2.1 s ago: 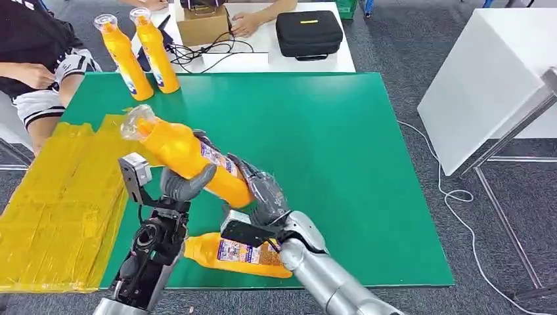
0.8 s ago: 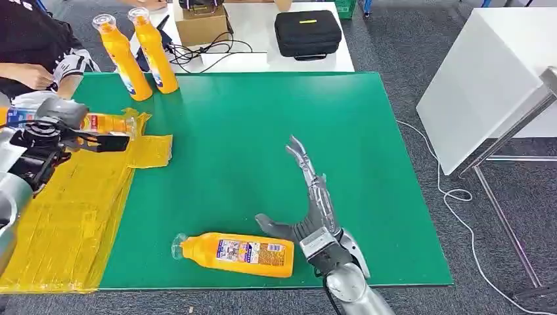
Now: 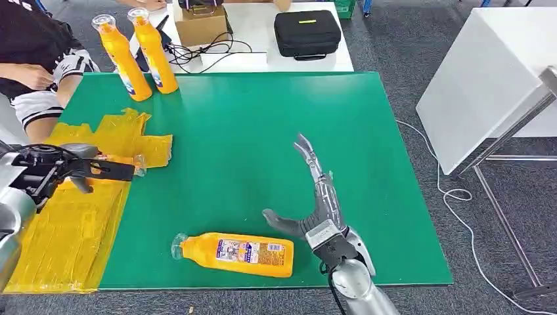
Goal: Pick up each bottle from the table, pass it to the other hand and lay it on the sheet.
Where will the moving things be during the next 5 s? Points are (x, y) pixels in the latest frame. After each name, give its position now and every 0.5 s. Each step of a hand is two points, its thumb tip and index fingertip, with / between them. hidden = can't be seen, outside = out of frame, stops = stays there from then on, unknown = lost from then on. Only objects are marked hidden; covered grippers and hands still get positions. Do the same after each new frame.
orange juice bottle: (80, 169) (117, 181) (115, 182) (113, 184) (112, 184) (110, 183) (98, 124) (96, 70) stops
orange juice bottle: (236, 254) (236, 254) (236, 254) (236, 254) (236, 254) (236, 254) (234, 254) (230, 252) (228, 247) (236, 237) (280, 197)
left robot hand: (89, 191)/(97, 151) (124, 193)/(132, 157) (152, 175)/(153, 128) (180, 158)/(174, 100) (191, 153)/(175, 95) (190, 159)/(168, 104) (192, 162)/(171, 108) (196, 161)/(174, 107) (198, 160)/(177, 104) (194, 164)/(173, 110) (188, 160)/(167, 109)
right robot hand: (265, 211)/(300, 135) (265, 218)/(298, 143) (256, 245)/(267, 176) (247, 273)/(237, 209) (249, 285)/(229, 226) (258, 285)/(241, 230) (263, 285)/(251, 233) (262, 281)/(253, 231) (259, 274)/(252, 231) (263, 265)/(262, 224) (298, 237)/(307, 195)
human hand on the left: (50, 75)/(55, 82) (50, 75)/(55, 82) (58, 74)/(65, 83) (66, 73)/(74, 83) (72, 66)/(79, 79) (85, 129)/(81, 148) (88, 126)/(89, 147) (95, 83)/(106, 94) (75, 64)/(80, 73) (73, 60)/(77, 68) (69, 60)/(73, 68)

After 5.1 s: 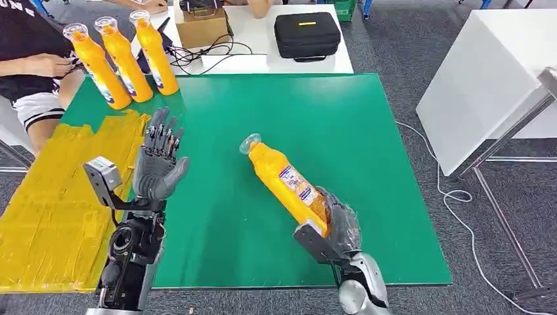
orange juice bottle: (290, 187) (320, 159) (324, 146) (299, 148) (263, 162) (250, 172) (240, 181) (241, 183) (239, 186) (222, 180) (183, 158)
left robot hand: (186, 158)/(165, 109) (192, 159)/(178, 115) (225, 165)/(218, 117) (240, 168)/(232, 119) (243, 171)/(234, 123) (240, 171)/(234, 119) (236, 172)/(230, 119) (238, 173)/(230, 124) (235, 178)/(226, 141) (222, 178)/(208, 139) (194, 165)/(174, 124)
right robot hand: (306, 230)/(318, 189) (320, 210)/(352, 172) (320, 196)/(360, 160) (303, 198)/(338, 157) (278, 209)/(303, 164) (266, 219)/(286, 172) (252, 230)/(270, 180) (252, 232)/(270, 182) (253, 234)/(269, 182) (268, 231)/(295, 173) (304, 221)/(360, 155)

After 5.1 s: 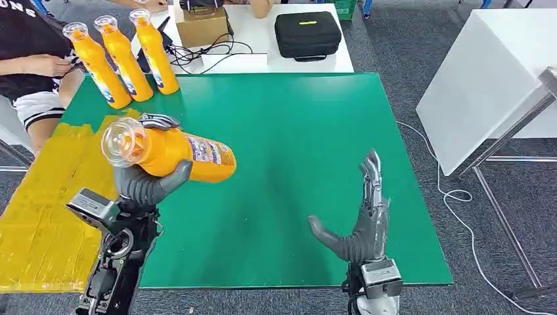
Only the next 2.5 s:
orange juice bottle: (175, 154) (165, 148) (159, 132) (146, 147) (132, 161) (118, 176)
left robot hand: (189, 163)/(167, 121) (198, 157)/(183, 119) (191, 155)/(201, 121) (179, 163)/(189, 131) (167, 171)/(177, 141) (155, 178)/(164, 151)
right robot hand: (311, 218)/(372, 151) (331, 231)/(391, 146) (334, 239)/(383, 142) (331, 238)/(378, 141) (327, 237)/(373, 140) (324, 236)/(368, 139)

